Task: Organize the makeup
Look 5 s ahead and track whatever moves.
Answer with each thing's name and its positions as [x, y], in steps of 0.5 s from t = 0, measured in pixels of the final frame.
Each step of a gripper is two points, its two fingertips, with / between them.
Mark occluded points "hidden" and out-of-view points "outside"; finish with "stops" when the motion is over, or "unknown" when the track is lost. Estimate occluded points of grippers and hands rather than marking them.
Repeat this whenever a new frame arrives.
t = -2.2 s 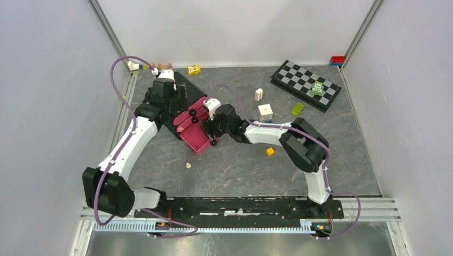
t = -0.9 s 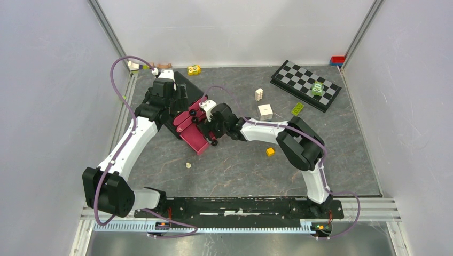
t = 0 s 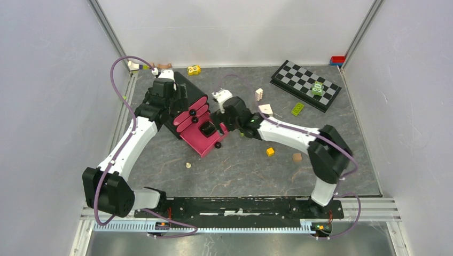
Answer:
beige foundation bottle: hidden hidden [270, 136] hidden hidden hidden [202, 130] [200, 136] [198, 141] stops
robot's left gripper: [165, 106]/[185, 104] [165, 110]/[186, 109] [164, 125]/[183, 125] [163, 125]/[183, 124] [155, 121]/[176, 118] [144, 120]/[166, 115] stops
robot's right gripper: [219, 126]/[234, 115] [260, 133]/[275, 123] [264, 140]/[276, 130] [267, 141]/[273, 136] [268, 137]/[273, 133] [244, 129]/[249, 124] [213, 135]/[218, 130] [199, 141]/[203, 136] [198, 143]/[202, 138] [197, 144]/[203, 138] [201, 126]/[210, 117]

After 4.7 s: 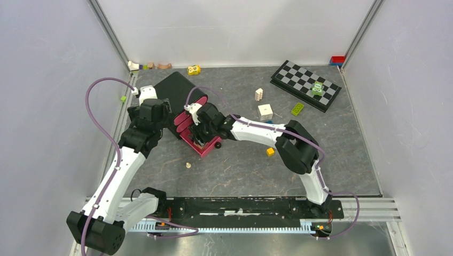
pink drawer with black knob: [204, 134] [204, 134] [204, 134] [204, 134] [204, 134] [201, 133] [195, 128] [191, 124] [188, 122] stops
black square compact: hidden [207, 129] [207, 129] [207, 129] [207, 129] [205, 127] [199, 122] [197, 120] hidden hidden hidden
beige foundation bottle: [197, 142] [197, 142] [197, 142] [197, 142] [197, 142] [195, 141] [187, 135] [184, 132] hidden hidden hidden
robot's left gripper: [143, 121]/[165, 116] [144, 121]/[166, 116] [154, 112]/[175, 108] [164, 102]/[183, 99] [165, 99]/[184, 97] [163, 102]/[181, 99] stops
robot's right gripper: [196, 142]/[202, 136] [214, 125]/[224, 115] [242, 150]/[254, 142] [229, 154]/[240, 147] [219, 153]/[230, 145] [211, 146]/[219, 140] [201, 140]/[208, 135] [195, 134]/[202, 131] [193, 130]/[200, 127] [191, 127]/[198, 125] [190, 128]/[196, 126]

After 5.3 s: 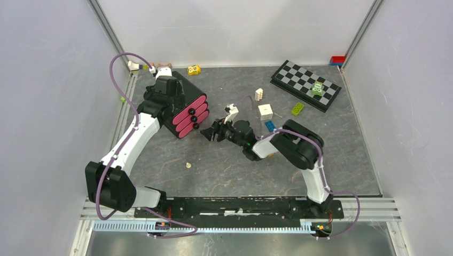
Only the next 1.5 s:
robot's left gripper: [160, 104]/[179, 100] [156, 104]/[177, 101] [151, 132]/[173, 128] [151, 137]/[173, 133]
robot's right gripper: [200, 131]/[208, 128] [215, 132]/[228, 122] [253, 163]/[268, 153] [271, 157]/[289, 153]

